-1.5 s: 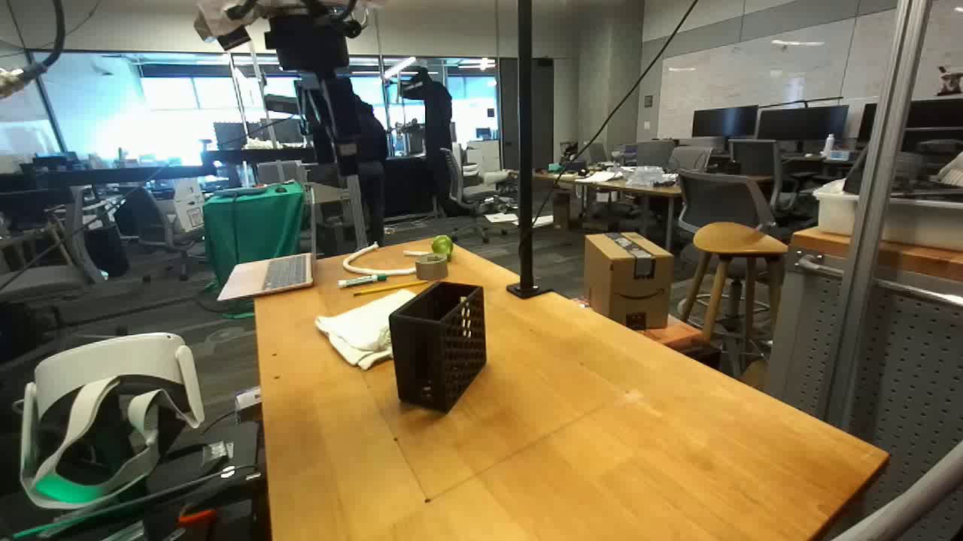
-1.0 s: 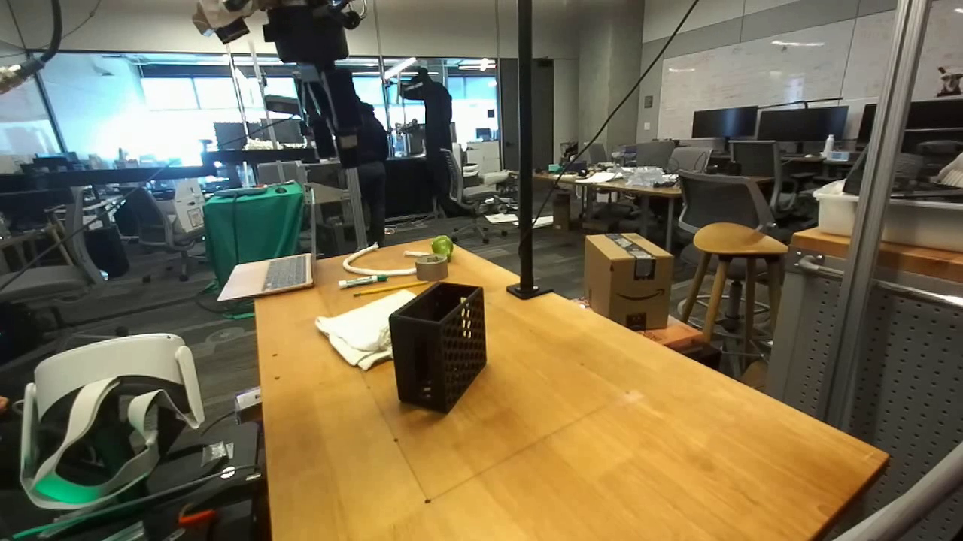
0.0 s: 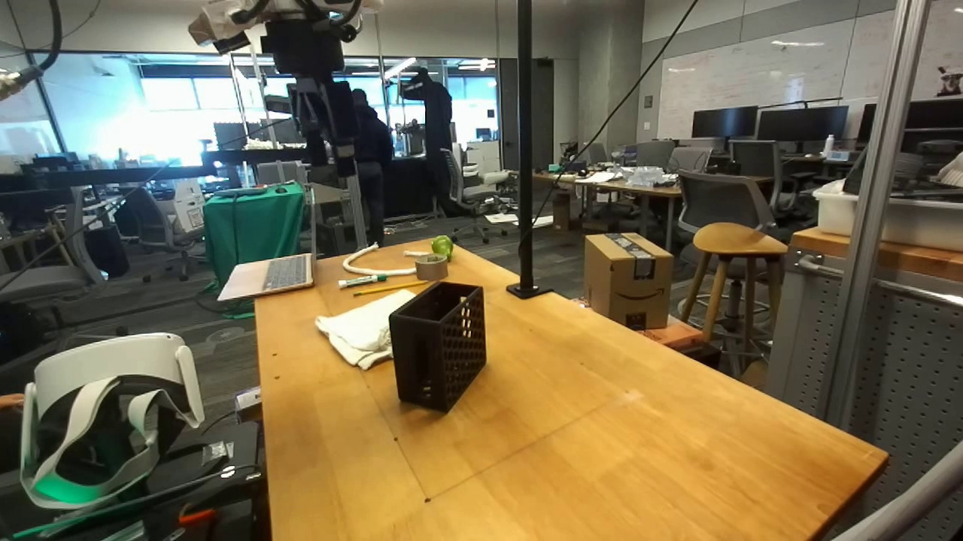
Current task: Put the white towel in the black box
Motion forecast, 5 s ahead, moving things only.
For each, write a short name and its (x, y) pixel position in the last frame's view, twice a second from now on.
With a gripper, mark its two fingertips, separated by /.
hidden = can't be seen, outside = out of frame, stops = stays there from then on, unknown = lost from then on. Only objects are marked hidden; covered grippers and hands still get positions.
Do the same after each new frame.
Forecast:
white towel: (367, 328) (367, 328) (367, 328) (367, 328) (367, 328) (367, 332) (366, 336) (367, 337) (388, 287) (417, 216) (433, 201)
gripper: (348, 176)/(322, 167) (328, 200)/(289, 196) (344, 224)/(302, 223) (370, 264)/(328, 268) (384, 286)/(343, 298) (406, 302)/(368, 314) (409, 329)/(372, 336) (397, 328)/(381, 329) (394, 261)/(389, 262) (426, 174)/(420, 176) (431, 169)/(425, 172)

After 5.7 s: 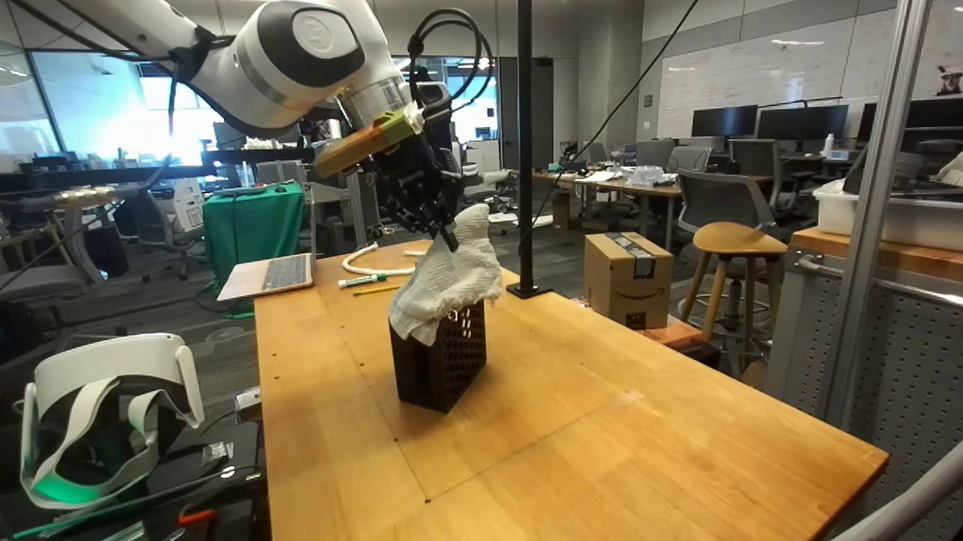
white towel: (447, 280) (438, 292) (428, 305) (408, 317) (384, 317) (387, 316) (390, 315) (366, 302) (339, 278) (354, 264) (363, 261)
black perforated box: (438, 346) (434, 351) (429, 357) (414, 360) (396, 358) (398, 353) (399, 348) (377, 333) (353, 310) (366, 299) (374, 300)
gripper: (454, 249)/(447, 251) (459, 272)/(452, 274) (440, 281)/(432, 284) (405, 296)/(396, 298) (384, 309)/(376, 311) (382, 317)/(373, 319) (404, 319)/(396, 321) (384, 311)/(376, 310) (346, 281)/(328, 275) (373, 275)/(346, 267) (390, 263)/(350, 255)

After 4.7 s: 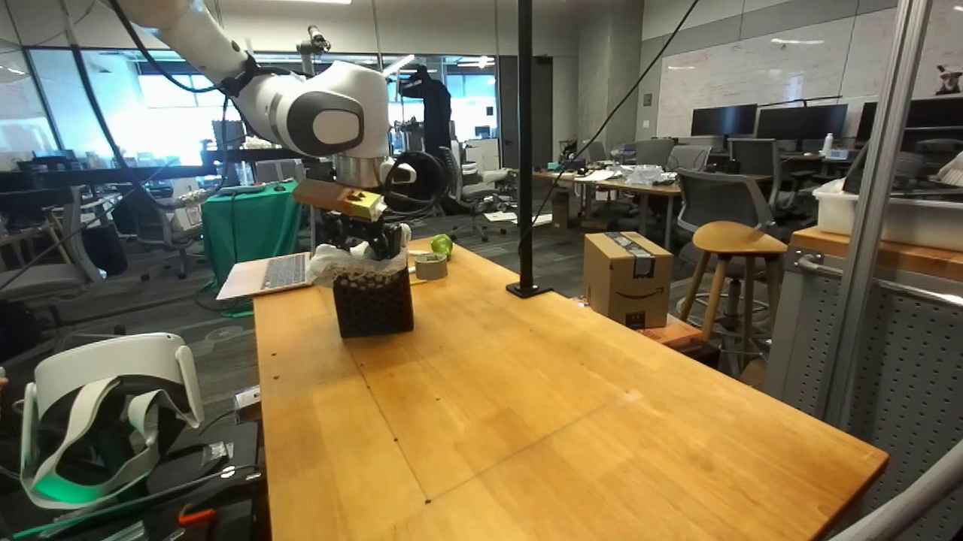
white towel: (360, 261) (364, 260) (366, 260) (366, 260) (366, 260) (367, 262) (374, 267) (380, 272) stops
black perforated box: (372, 299) (375, 300) (376, 301) (376, 301) (376, 301) (378, 301) (384, 301) (391, 304) stops
gripper: (381, 274)/(348, 266) (391, 249)/(350, 242) (379, 202)/(343, 204) (355, 207)/(345, 210) (352, 226)/(350, 227) (365, 250)/(362, 251) (388, 270)/(386, 270) (392, 291)/(389, 292) (394, 293)/(391, 294) (391, 267)/(389, 267) (388, 238)/(386, 238)

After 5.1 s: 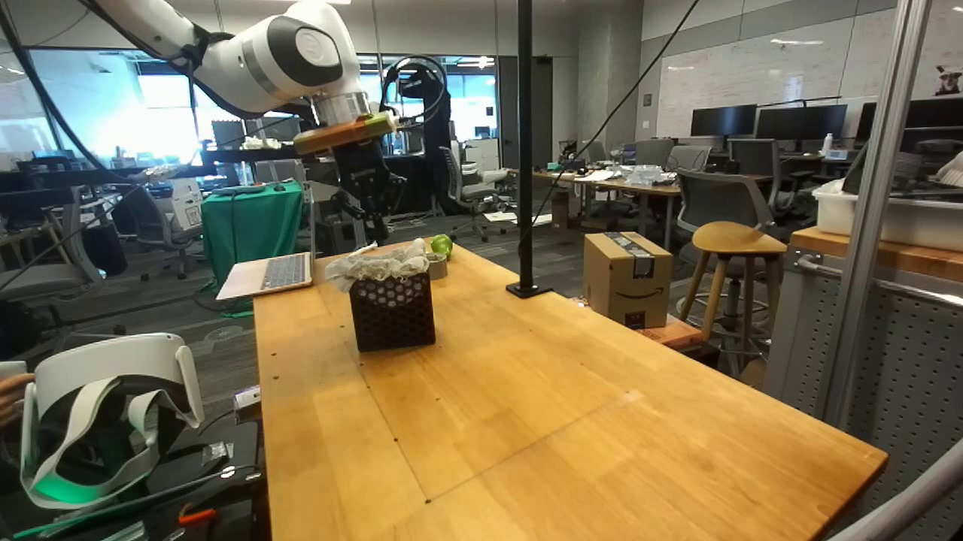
gripper: (388, 238)/(385, 239) (382, 268)/(380, 269) (385, 295)/(383, 296) (392, 307)/(389, 307) (395, 303)/(392, 303) (391, 248)/(389, 248) (343, 223)/(340, 223) (329, 239)/(307, 241) (348, 245)/(300, 256) (357, 248)/(309, 261) (368, 252)/(321, 266)

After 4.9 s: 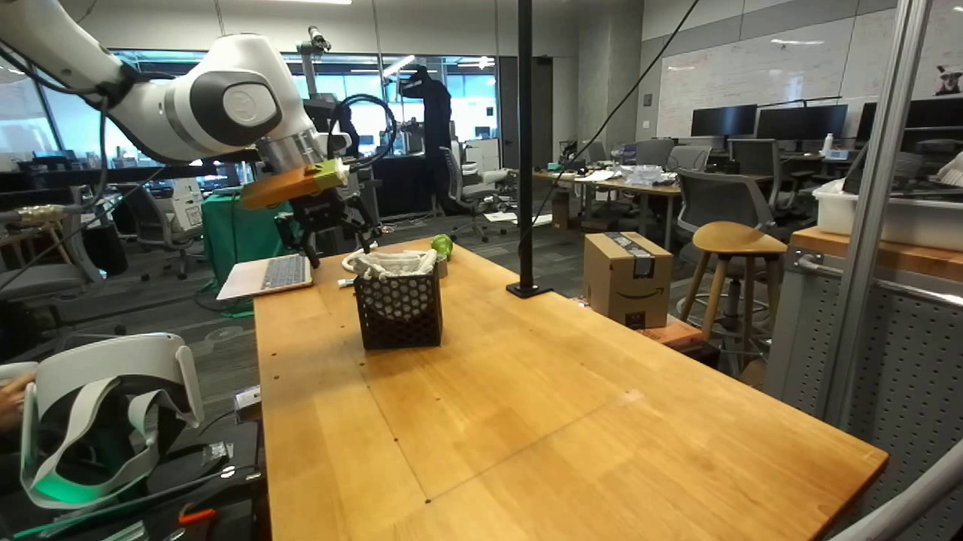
white towel: (396, 283) (396, 283) (396, 283) (400, 283) (408, 282) (415, 281) (421, 281) (423, 281) (423, 282) (418, 285) (411, 290)
black perforated box: (399, 307) (399, 307) (399, 307) (402, 306) (410, 305) (418, 304) (423, 304) (424, 304) (424, 304) (421, 307) (415, 313)
gripper: (366, 251)/(319, 265) (369, 268)/(340, 275) (366, 267)/(361, 268) (370, 263)/(365, 264) (380, 266)/(376, 268) (389, 265)/(385, 267) (393, 265)/(389, 267) (396, 266)/(391, 267) (396, 267)/(391, 267) (394, 270)/(389, 270) (378, 281)/(373, 280)

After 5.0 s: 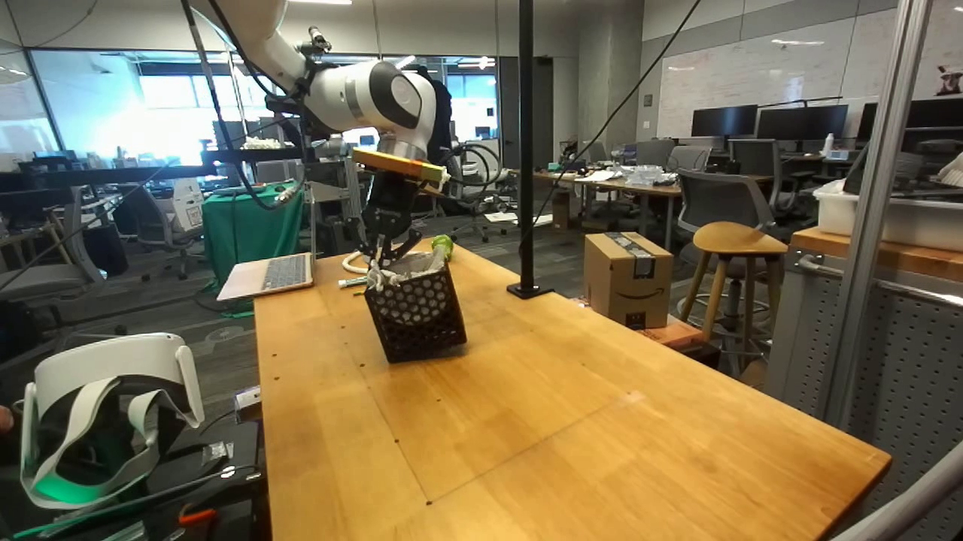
white towel: (411, 290) (406, 295) (411, 296) (435, 295) stops
black perforated box: (415, 313) (414, 309) (419, 308) (441, 308) stops
gripper: (378, 281)/(373, 280) (364, 302)/(359, 300) (374, 297)/(370, 294) (406, 290)/(383, 279) (436, 262)/(386, 249) (427, 243)/(397, 241) (400, 254)/(399, 254) (399, 262)/(397, 262) (410, 263)/(408, 264) (420, 270)/(418, 271) (426, 278)/(424, 279)

